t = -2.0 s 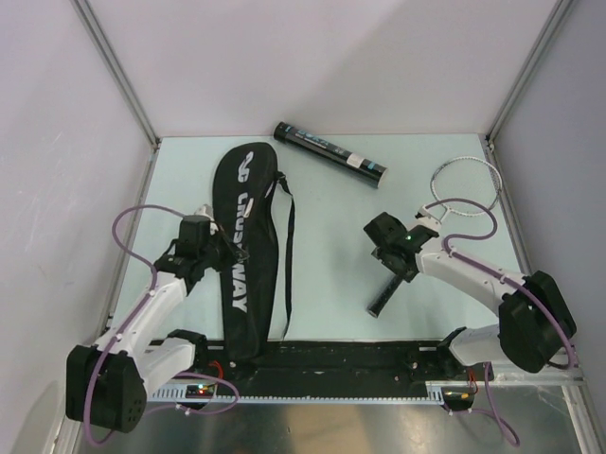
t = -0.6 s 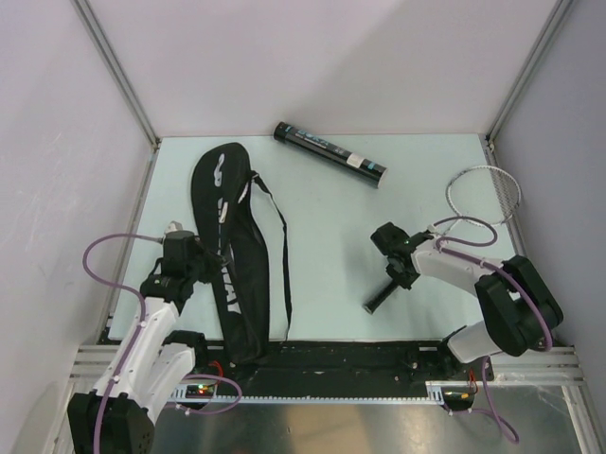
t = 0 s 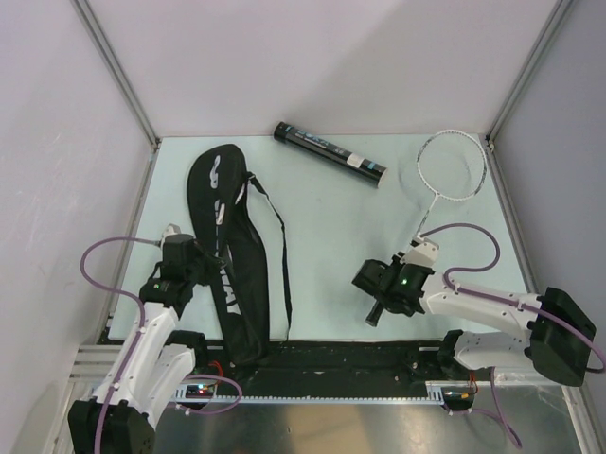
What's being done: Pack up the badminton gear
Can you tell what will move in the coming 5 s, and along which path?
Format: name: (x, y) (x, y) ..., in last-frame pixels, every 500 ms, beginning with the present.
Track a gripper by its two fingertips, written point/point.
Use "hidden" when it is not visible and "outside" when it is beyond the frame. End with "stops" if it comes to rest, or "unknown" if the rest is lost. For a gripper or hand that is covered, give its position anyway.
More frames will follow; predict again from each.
white badminton racket: (424, 220) (397, 189) (307, 213) (306, 247) (316, 258) (311, 258) (306, 258) (279, 257) (259, 254) (252, 250) (248, 249)
robot's left gripper: (223, 261)/(223, 261) (225, 261)/(225, 261) (228, 260)/(228, 260) (228, 258)/(228, 258) (228, 254)/(228, 254) (229, 254)/(229, 254) (233, 250)/(233, 250) (240, 248)/(240, 248) (248, 252)/(248, 252) (252, 254)/(252, 254) (253, 259)/(253, 259)
robot's right gripper: (392, 276)/(398, 279) (377, 261)/(385, 263) (338, 286)/(345, 283) (357, 312)/(364, 308) (365, 323)/(371, 318) (363, 321)/(369, 316) (355, 320)/(361, 316) (326, 314)/(332, 309) (310, 314)/(315, 309) (289, 296)/(295, 292) (276, 289)/(282, 286)

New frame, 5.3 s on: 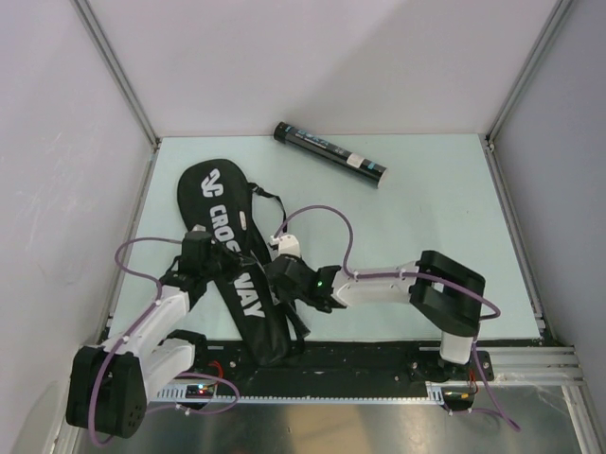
robot's left gripper: (253, 261)/(253, 261) (255, 261)/(255, 261) (255, 262)/(255, 262) (256, 261)/(256, 261) (256, 261)/(256, 261) (256, 261)/(256, 261) (257, 261)/(257, 261) (257, 261)/(257, 261) (256, 260)/(256, 260) (250, 260)/(259, 249) (226, 257)/(244, 241)
robot's right gripper: (272, 290)/(287, 284) (287, 310)/(300, 303) (285, 314)/(292, 310) (280, 313)/(291, 309) (272, 316)/(283, 312) (265, 319)/(282, 313) (276, 319)/(282, 317) (275, 319)/(279, 318) (271, 321)/(274, 320) (275, 300)/(291, 296) (263, 271)/(281, 268)

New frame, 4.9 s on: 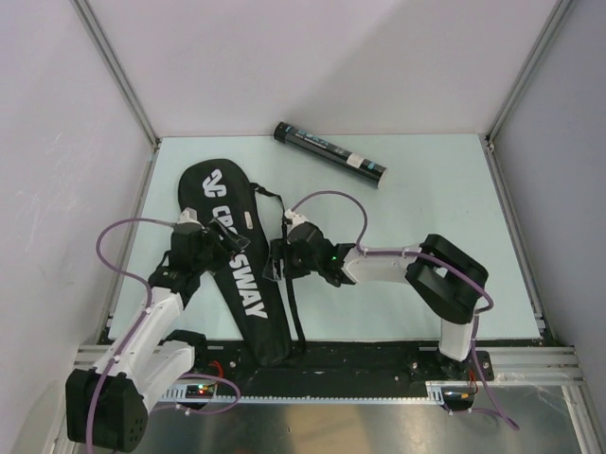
black Crossway racket bag: (237, 253) (237, 253) (249, 249) (278, 236) (291, 251) (290, 269) (293, 271) (293, 271) (294, 270) (305, 253) (312, 241)
robot's left gripper: (230, 255)/(246, 240) (221, 262)/(240, 245) (217, 251)/(235, 234) (205, 211)/(224, 193) (185, 196)/(203, 175) (188, 212)/(205, 190) (222, 247)/(239, 230) (227, 251)/(242, 236) (229, 255)/(245, 240) (218, 224)/(236, 207) (183, 191)/(202, 171)
robot's right gripper: (265, 274)/(283, 270) (257, 267)/(273, 263) (274, 263)/(274, 263) (310, 236)/(310, 236) (317, 254)/(317, 254) (310, 286)/(311, 285) (302, 279)/(321, 265) (303, 268)/(320, 261) (297, 267)/(300, 266) (310, 249)/(310, 249) (323, 228)/(323, 228)

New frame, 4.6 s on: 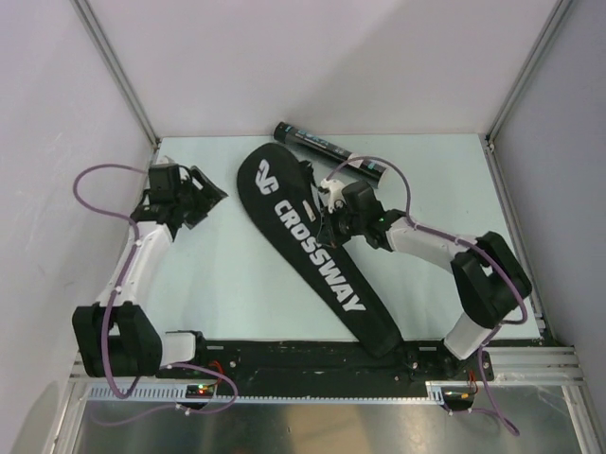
black Crossway racket bag: (312, 241) (312, 241) (311, 237) (306, 245) (306, 248) (308, 248) (309, 251) (309, 254) (309, 255) (310, 256) (314, 253)
robot's left gripper: (207, 212)/(225, 195) (181, 188)/(200, 167) (174, 194)/(189, 170) (191, 227)/(203, 203) (198, 238)/(210, 215) (195, 241)/(207, 218) (210, 237)/(213, 232) (211, 231)/(211, 230) (211, 231)/(212, 231) (214, 233)/(215, 232) (218, 237)/(218, 236)
robot's right gripper: (318, 240)/(318, 240) (317, 231)/(317, 231) (305, 231)/(305, 231) (311, 250)/(311, 250) (313, 256)/(313, 256) (314, 253)/(314, 253) (312, 259)/(312, 258) (295, 269)/(304, 251) (297, 266)/(306, 249) (299, 243)/(301, 239) (294, 232)/(301, 226)

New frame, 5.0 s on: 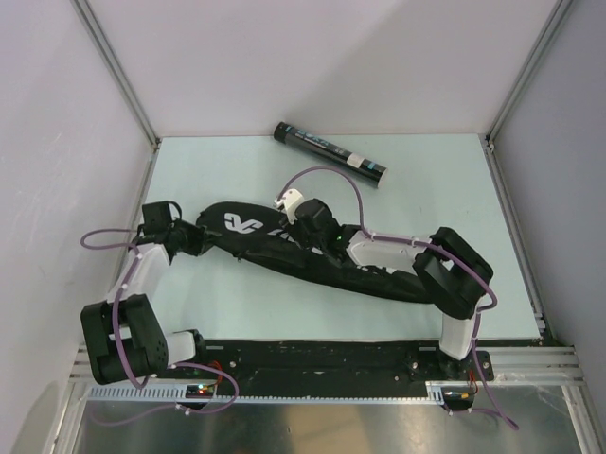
black Crossway racket bag: (314, 253) (315, 237) (316, 235) (316, 235) (316, 235) (316, 234) (316, 234) (315, 235) (310, 233) (300, 231) (290, 225)
robot's left gripper: (218, 237)/(219, 236) (217, 235)/(217, 234) (218, 237)/(218, 236) (219, 239)/(219, 238) (219, 239)/(219, 238) (219, 240)/(220, 239) (219, 242)/(219, 241) (217, 242)/(217, 241) (212, 241)/(212, 240) (198, 233)/(198, 232) (194, 221)/(194, 220)
robot's right gripper: (294, 233)/(301, 226) (273, 255)/(292, 246) (245, 264)/(260, 258) (238, 262)/(254, 258) (239, 260)/(254, 257) (246, 252)/(246, 252) (270, 258)/(270, 258) (317, 259)/(317, 259) (384, 252)/(384, 252) (431, 254)/(431, 254) (426, 256)/(426, 256)

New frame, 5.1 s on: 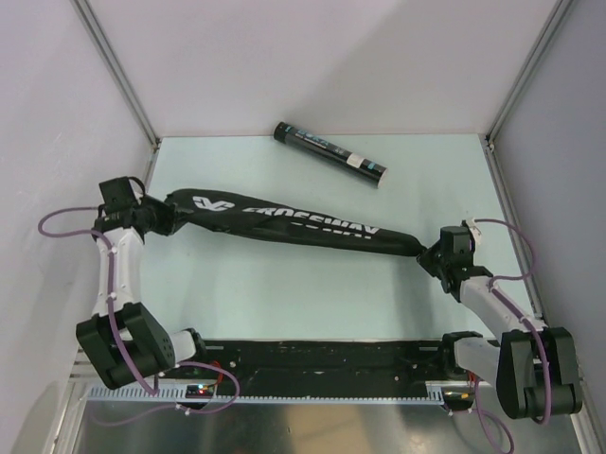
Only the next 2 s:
black Crossway racket bag: (287, 223) (274, 219) (268, 223) stops
robot's left gripper: (189, 215)/(190, 214) (175, 185)/(177, 180) (165, 193)/(186, 171) (196, 164)/(229, 154) (231, 206)/(262, 212)
robot's right gripper: (421, 257)/(421, 257) (390, 254)/(404, 261) (378, 256)/(404, 262) (391, 234)/(420, 238) (400, 231)/(428, 235)

